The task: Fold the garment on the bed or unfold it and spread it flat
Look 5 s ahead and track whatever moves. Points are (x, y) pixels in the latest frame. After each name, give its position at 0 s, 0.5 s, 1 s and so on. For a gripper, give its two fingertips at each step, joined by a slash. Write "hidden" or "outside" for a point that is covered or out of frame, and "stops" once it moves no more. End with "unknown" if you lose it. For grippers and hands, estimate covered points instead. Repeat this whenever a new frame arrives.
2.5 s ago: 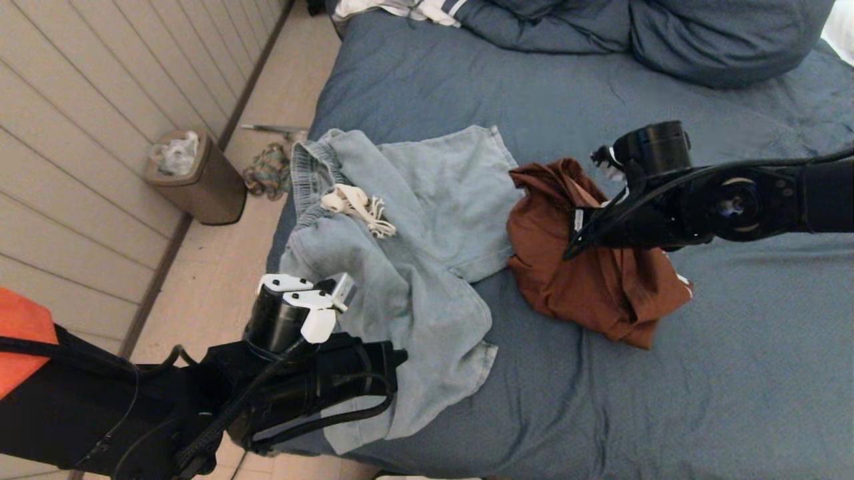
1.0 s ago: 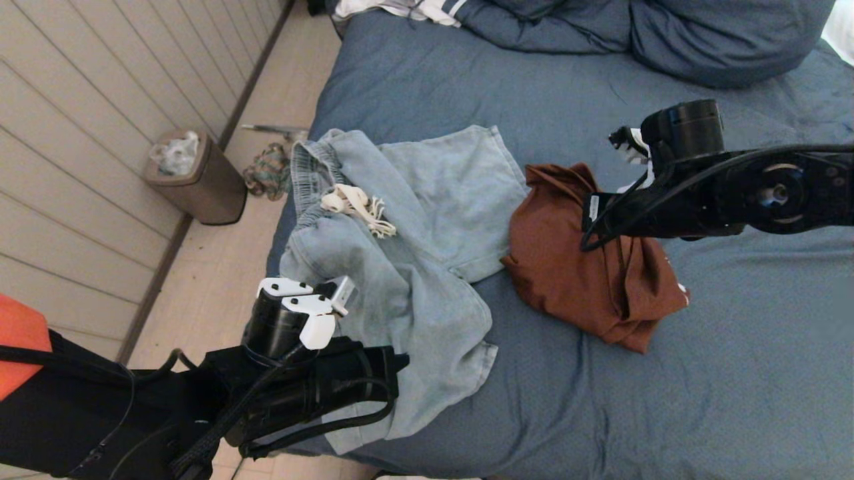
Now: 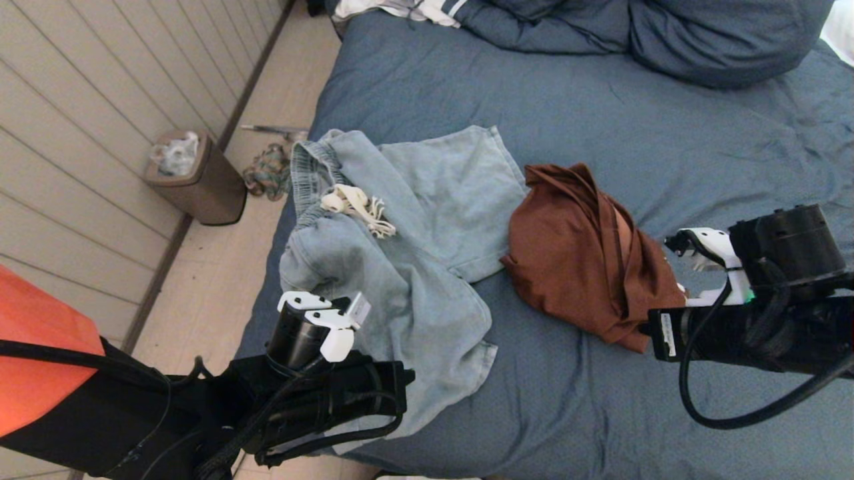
robot's left gripper: (414, 375)/(415, 375) (415, 380)/(417, 380) (426, 387)/(427, 387) stops
robot's right gripper: (639, 328)/(642, 328) (633, 314)/(635, 314) (641, 266)/(643, 266) (679, 234)/(681, 234) (687, 219)/(689, 219) (656, 265)/(658, 266) (646, 285)/(648, 286) (643, 269)/(645, 269) (649, 246)/(651, 246) (668, 240)/(670, 240) (662, 242)/(664, 243)

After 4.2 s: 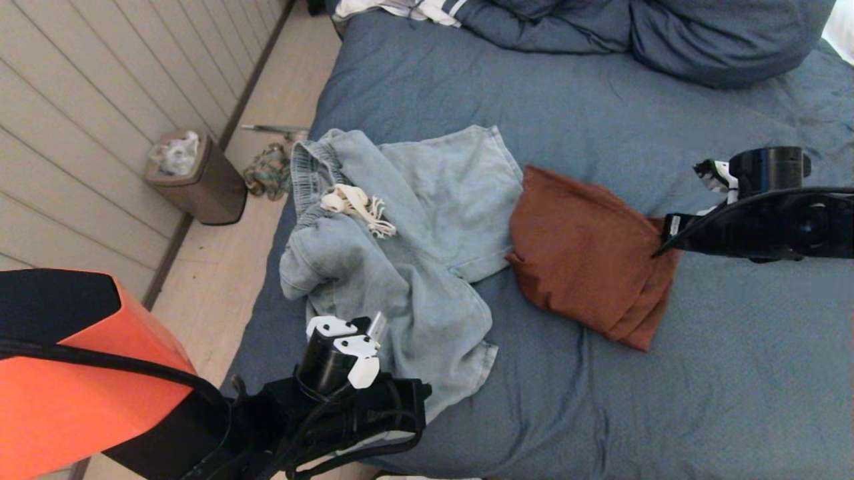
robot's right gripper: (662, 239)/(663, 239) (668, 238)/(669, 239) (645, 241)/(647, 242) (638, 266)/(646, 269) (659, 304)/(698, 332) (617, 291)/(653, 325) (604, 277)/(636, 308) (615, 285)/(650, 314) (605, 286)/(640, 313) (600, 290)/(617, 304) (614, 264)/(618, 267)

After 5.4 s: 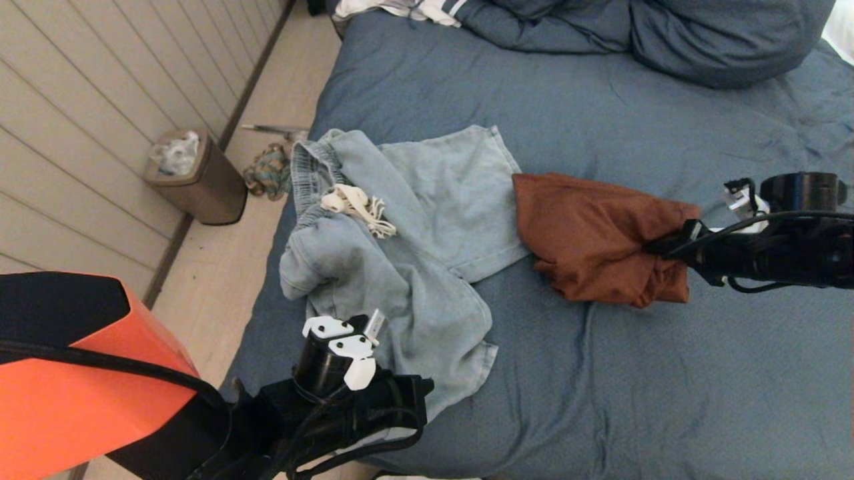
rust-brown garment: (603, 237) (669, 234) (734, 237) (791, 249) (810, 260) (817, 271) stops
robot's left gripper: (432, 384)/(434, 384) (433, 382)/(434, 382) (432, 384)/(433, 384) (433, 386)/(434, 386) (432, 389)/(434, 389) (432, 390)/(433, 390) (432, 388)/(433, 388) (432, 386)/(433, 386) (398, 334)/(399, 334) (331, 274)/(332, 274) (325, 278)/(326, 277)
robot's right gripper: (644, 250)/(647, 253) (714, 250)/(718, 253) (787, 249)/(791, 252) outside outside outside outside outside (717, 262)/(718, 263) (535, 241)/(541, 243) (447, 296)/(482, 298)

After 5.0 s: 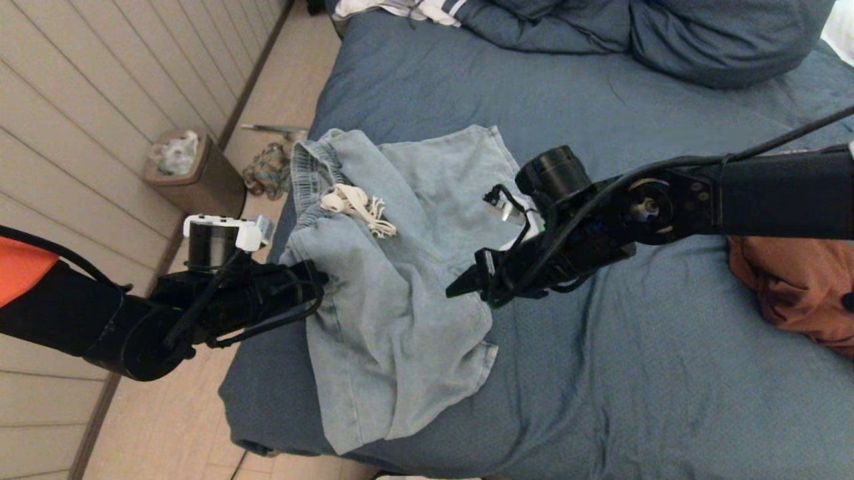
light blue denim shorts: (404, 268) (404, 268) (404, 268) (404, 269) (418, 269) (439, 270) (491, 283) (532, 283) stops
robot's left gripper: (325, 278)/(326, 277) (322, 279)/(323, 278) (326, 285)/(327, 284) (327, 285)/(328, 285) (327, 287)/(328, 286) (326, 287)/(327, 287) (326, 289)/(327, 288) (333, 295)/(334, 294) (335, 296)/(336, 296) (336, 298)/(337, 297) (349, 310)/(350, 310)
robot's right gripper: (447, 296)/(482, 298) (456, 354)/(504, 341) (449, 376)/(500, 356) (437, 369)/(476, 358) (480, 366)/(483, 366) (559, 351)/(562, 351) (651, 343)/(655, 343) (699, 320)/(703, 320) (672, 319)/(706, 325) (676, 277)/(705, 290) (601, 249)/(603, 250)

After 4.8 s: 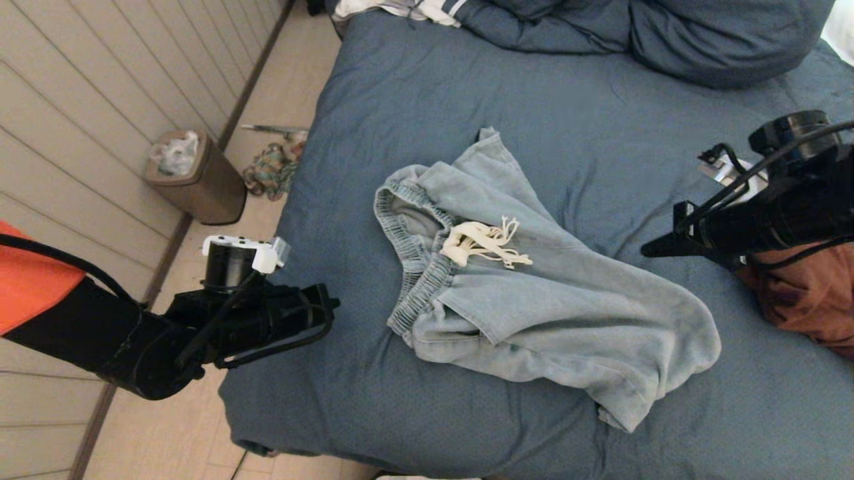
light blue denim shorts: (532, 284) (532, 284) (532, 284) (532, 284) (532, 284) (532, 284) (532, 284) (529, 285) (524, 287) (505, 287) (491, 289)
robot's left gripper: (338, 303)/(339, 302) (383, 331)/(384, 331) (389, 309)/(394, 309) (361, 310)/(394, 304) (384, 311)/(427, 302) (382, 311)/(427, 300) (392, 313)/(421, 306) (402, 306)/(407, 305) (388, 306)/(393, 305) (360, 286)/(364, 285) (337, 272)/(341, 270)
robot's right gripper: (643, 253)/(645, 254) (572, 286)/(573, 287) (577, 310)/(578, 310) (578, 313)/(579, 314) (575, 318)/(577, 318) (574, 320)/(576, 320) (575, 318)/(577, 319) (577, 318)/(578, 318) (587, 344)/(588, 344) (547, 393)/(575, 388) (541, 422)/(583, 406)

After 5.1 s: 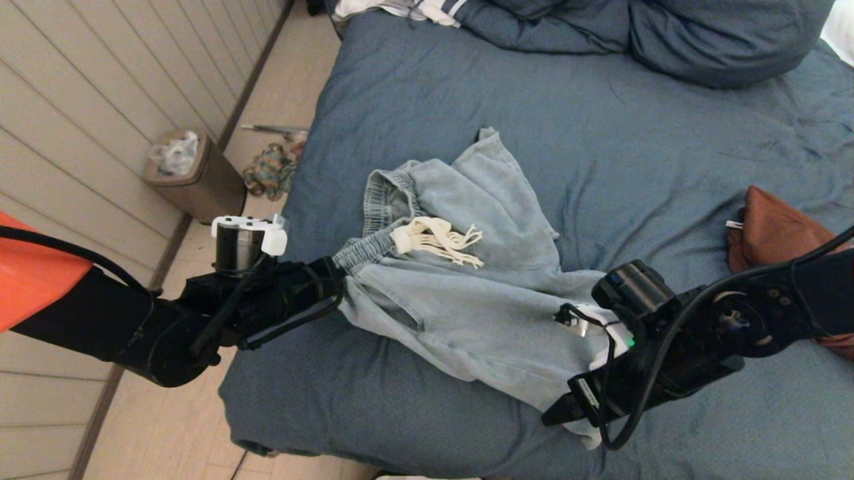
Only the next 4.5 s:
light blue denim shorts: (487, 289) (487, 289) (487, 289) (487, 289) (487, 289) (488, 290) (494, 294) (499, 318) (489, 344) (466, 306)
robot's left gripper: (337, 273)/(342, 271) (338, 276)/(342, 274) (339, 278)/(343, 276) (339, 279)/(343, 277) (341, 282)/(345, 280) (343, 285)/(347, 283) (348, 298)/(352, 296) (336, 372)/(341, 371) (296, 426)/(301, 425) (289, 375)/(294, 373)
robot's right gripper: (545, 426)/(589, 407) (558, 425)/(604, 403) (581, 448)/(623, 412) (578, 469)/(617, 430) (571, 442)/(604, 418) (582, 423)/(585, 421) (592, 417)/(595, 415) (681, 465)/(684, 463) outside (655, 383)/(659, 383)

